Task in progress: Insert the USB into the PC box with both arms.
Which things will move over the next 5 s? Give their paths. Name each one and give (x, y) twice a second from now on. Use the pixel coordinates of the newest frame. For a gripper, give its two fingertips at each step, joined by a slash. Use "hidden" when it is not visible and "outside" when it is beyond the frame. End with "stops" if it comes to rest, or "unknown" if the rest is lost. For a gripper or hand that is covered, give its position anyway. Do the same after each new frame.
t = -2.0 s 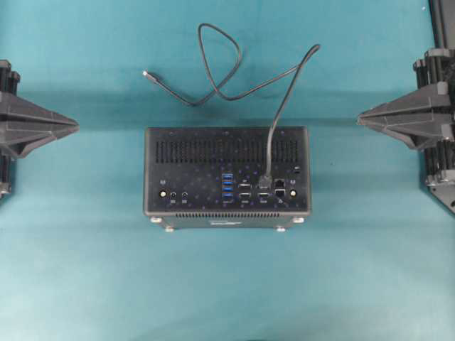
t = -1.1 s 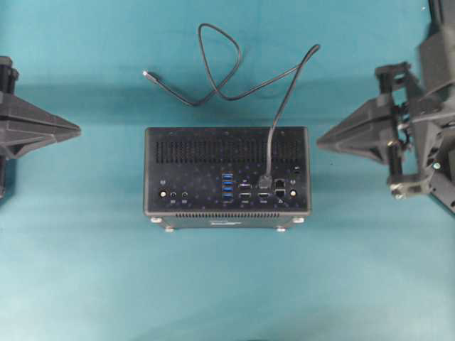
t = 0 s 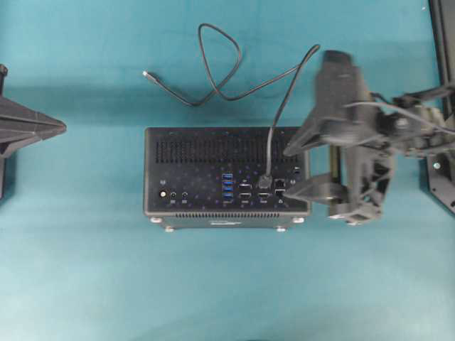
black USB cable: (240, 87) (240, 87) (240, 87) (239, 86) (239, 85) (236, 83) (233, 79) (229, 78) stops
robot's left gripper: (59, 128)/(59, 131) (58, 129)/(58, 132) (49, 128)/(49, 131) (49, 129)/(48, 132) (49, 129)/(49, 132) (49, 129)/(49, 132) (49, 129)/(48, 132) (47, 128)/(47, 131) (44, 128)/(44, 131) stops
robot's right gripper: (288, 198)/(288, 152) (276, 199)/(279, 152) (264, 197)/(266, 156) (264, 193)/(266, 159) (266, 183)/(266, 174) (262, 178)/(263, 172) (246, 167)/(246, 162) (233, 164)/(234, 159) (229, 165)/(229, 159) stops

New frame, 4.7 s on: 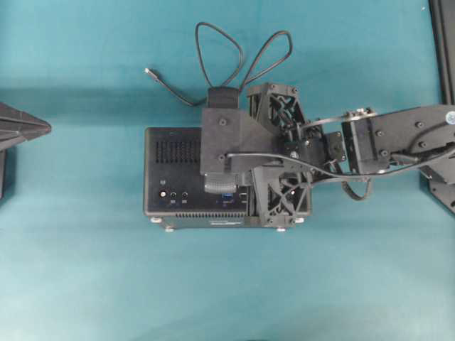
robot's right gripper: (225, 165)/(225, 159) (227, 164)/(227, 159) (228, 168)/(228, 163) (230, 173)/(230, 167) (232, 174)/(232, 169) (233, 176)/(233, 170) (234, 181)/(234, 176) (233, 174)/(233, 168) (232, 174)/(232, 169) (232, 183)/(232, 177) (235, 182)/(235, 176)

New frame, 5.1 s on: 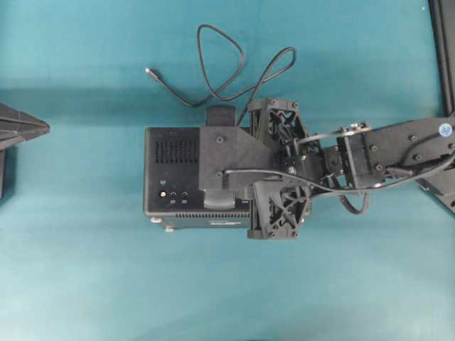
robot's right gripper: (235, 179)/(235, 173) (233, 178)/(233, 172) (233, 183)/(233, 178) (232, 185)/(232, 173) (226, 189)/(227, 162) (226, 182)/(227, 156) (221, 176)/(221, 170) (228, 175)/(228, 169) (230, 175)/(230, 169) (229, 183)/(230, 177) (233, 174)/(234, 169)

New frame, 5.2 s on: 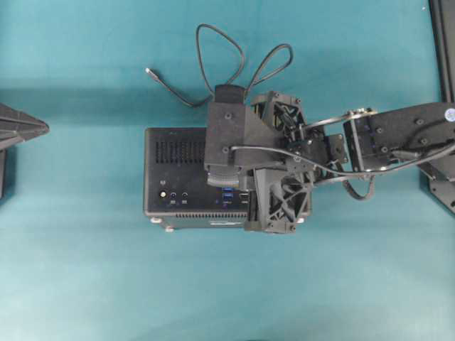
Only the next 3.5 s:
robot's right gripper: (232, 181)/(232, 175) (231, 178)/(231, 173) (231, 181)/(231, 175) (231, 185)/(231, 180) (232, 187)/(233, 176) (238, 201)/(240, 170) (252, 197)/(254, 166) (265, 194)/(266, 161)

